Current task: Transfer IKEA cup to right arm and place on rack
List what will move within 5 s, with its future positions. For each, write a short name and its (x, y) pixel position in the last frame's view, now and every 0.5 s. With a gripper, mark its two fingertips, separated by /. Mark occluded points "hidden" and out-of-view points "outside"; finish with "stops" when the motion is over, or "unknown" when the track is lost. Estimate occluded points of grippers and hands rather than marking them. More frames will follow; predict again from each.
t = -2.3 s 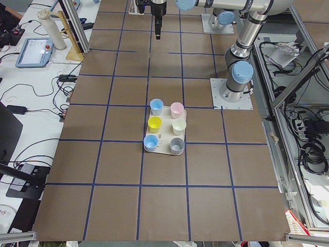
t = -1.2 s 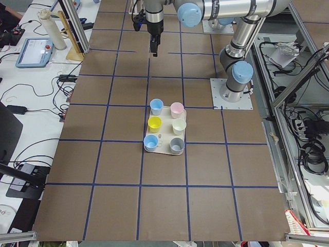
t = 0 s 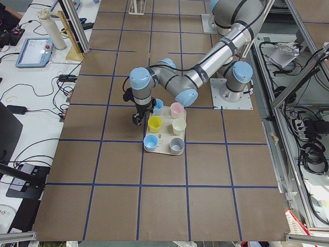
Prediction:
yellow cup: (155, 124) (155, 124) (155, 124) (155, 124) (155, 124) (155, 124) (153, 120) (151, 117) hidden hidden hidden
robot's left gripper: (141, 125)/(151, 114) (142, 134)/(153, 122) (143, 135)/(152, 122) (145, 134)/(153, 123) (147, 134)/(154, 124) (149, 133)/(153, 127) (151, 130)/(151, 129) (147, 118)/(147, 117) (148, 78)/(149, 77) (149, 37)/(150, 37) (153, 9)/(153, 8)

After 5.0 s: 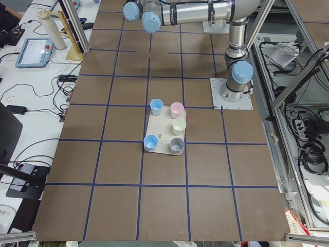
robot's left gripper: (153, 10)/(153, 10) outside outside outside stops

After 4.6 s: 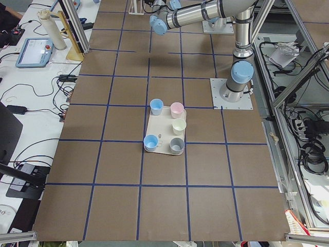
robot's left gripper: outside outside outside outside (155, 8)/outside (155, 30)/(156, 15) (155, 46)/(156, 31) (160, 50)/(162, 38) (162, 41)/(162, 31) (160, 41)/(161, 31) (158, 48)/(159, 37)

